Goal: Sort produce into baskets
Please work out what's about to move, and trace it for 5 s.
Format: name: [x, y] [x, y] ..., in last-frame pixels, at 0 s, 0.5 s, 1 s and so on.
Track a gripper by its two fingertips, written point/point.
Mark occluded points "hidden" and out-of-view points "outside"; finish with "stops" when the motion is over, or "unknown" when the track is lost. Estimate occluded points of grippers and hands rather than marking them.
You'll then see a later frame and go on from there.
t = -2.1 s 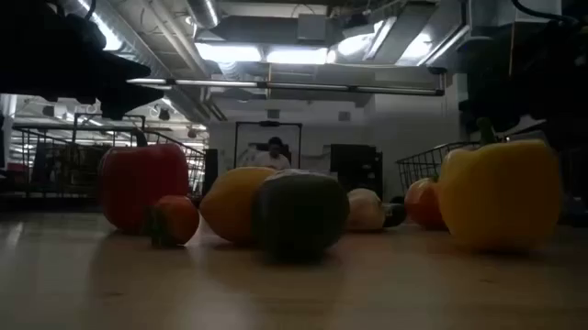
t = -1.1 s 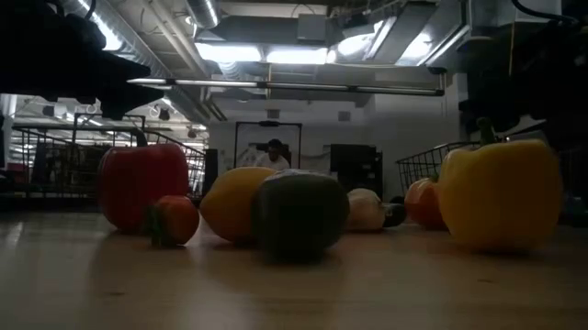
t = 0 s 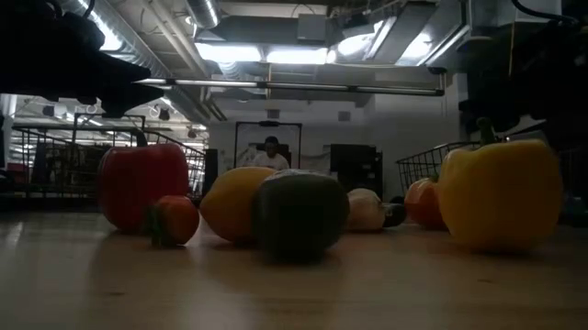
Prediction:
robot's left gripper: [164, 93]/[150, 76] [162, 50]/[141, 20] [178, 26]/outside [195, 60]/[174, 34] [175, 89]/[172, 54] [151, 113]/[157, 75] [137, 144]/[142, 118] [142, 147]/[156, 122] [147, 157]/[161, 135] [138, 156]/[151, 132] [135, 166]/[149, 146]

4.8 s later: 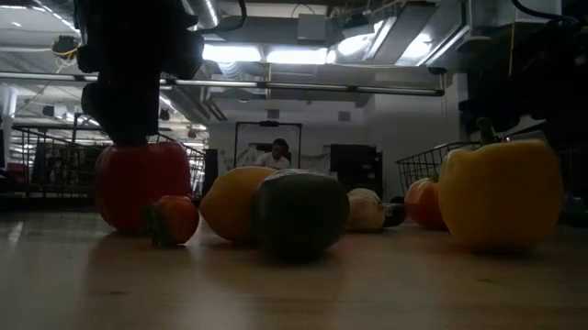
red bell pepper: [142, 186] [144, 186] [145, 186] [145, 186] [147, 187] [148, 187] [159, 188] [183, 179] [179, 161] [158, 136] [136, 111]
robot's left gripper: [134, 159]/[148, 136] [139, 170]/[149, 151] [140, 170]/[148, 151] [140, 171]/[147, 151] [140, 170]/[146, 155] [140, 170]/[145, 156] [149, 170]/[160, 157] [169, 170]/[185, 158] [191, 128]/[208, 109] [175, 90]/[193, 72] [117, 105]/[139, 95]

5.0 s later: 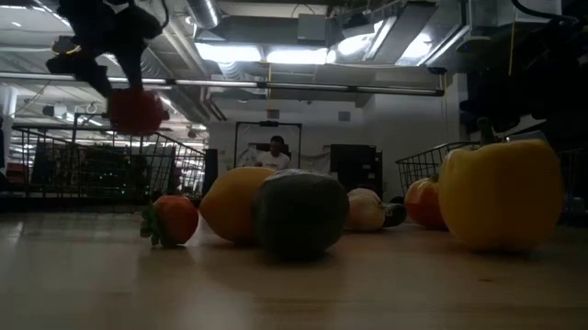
red bell pepper: [136, 111] [127, 139] [118, 168] [117, 175] [119, 176] [117, 185] stops
robot's left gripper: [117, 105]/[139, 95] [109, 142]/[133, 135] [101, 159]/[126, 154] [100, 162]/[124, 157] [102, 162]/[125, 155] [100, 163]/[133, 154] [130, 138]/[160, 122] [197, 97]/[217, 67] [237, 89]/[252, 54] [276, 74]/[285, 33] [306, 82]/[305, 43]

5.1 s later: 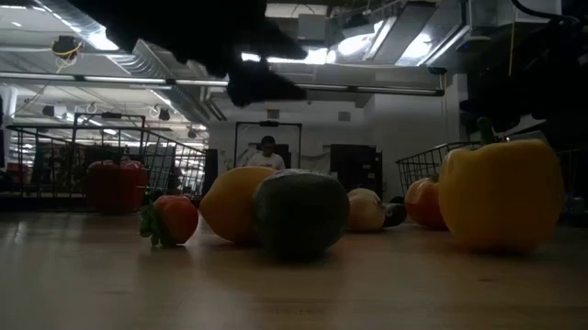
long red chili pepper: hidden hidden hidden hidden [301, 203] [299, 144] [255, 87] [205, 89] [161, 123] [128, 161] [118, 177]
white garlic bulb: [362, 210] [362, 210] [362, 210] [362, 210] [370, 209] [377, 210] stops
robot's left gripper: [306, 97]/[305, 63] [290, 165]/[288, 153] [264, 192]/[260, 193] [260, 221]/[258, 229] [260, 221]/[261, 223] [274, 150]/[276, 145] [234, 96]/[238, 91] [182, 99]/[188, 98] [134, 125]/[141, 127] [98, 160]/[106, 163] [91, 168]/[99, 170]

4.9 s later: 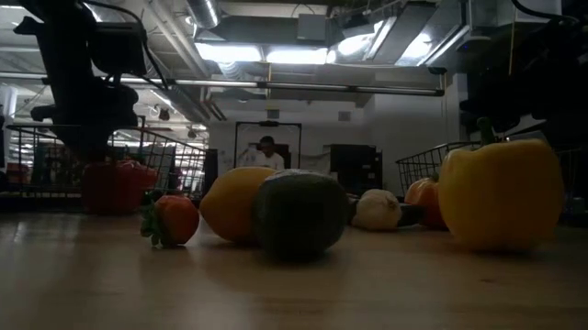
long red chili pepper: [119, 176] [114, 183] [102, 196] stops
robot's right gripper: [477, 96]/[462, 110] [477, 97]/[462, 110] [477, 96]/[462, 110] [475, 83]/[460, 99] [476, 52]/[460, 71] [477, 38]/[461, 59] [460, 29]/[443, 48] [418, 15]/[396, 33] [403, 83]/[386, 91] [402, 111]/[392, 118] [435, 118]/[410, 129]

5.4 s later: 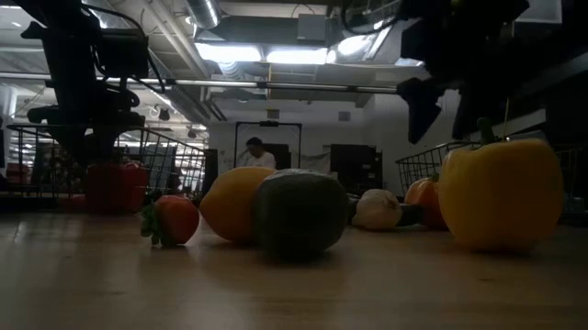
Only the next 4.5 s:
red tomato: [435, 204] [435, 204] [435, 204] [434, 204] [434, 204] [426, 202] [417, 201] [403, 189] [378, 142] [386, 123]
white garlic bulb: [377, 210] [377, 210] [377, 210] [377, 210] [377, 210] [371, 210] [364, 209] [358, 209] stops
dark green cucumber: [383, 213] [383, 213] [383, 213] [383, 213] [383, 213] [379, 213] [374, 213] [369, 213] stops
robot's right gripper: [454, 140]/[412, 145] [461, 184]/[411, 178] [462, 199]/[414, 194] [458, 203]/[412, 198] [453, 203]/[411, 198] [445, 202]/[406, 197] [422, 197]/[392, 193] [405, 184]/[381, 181] [374, 128]/[364, 126] [385, 120]/[380, 116]

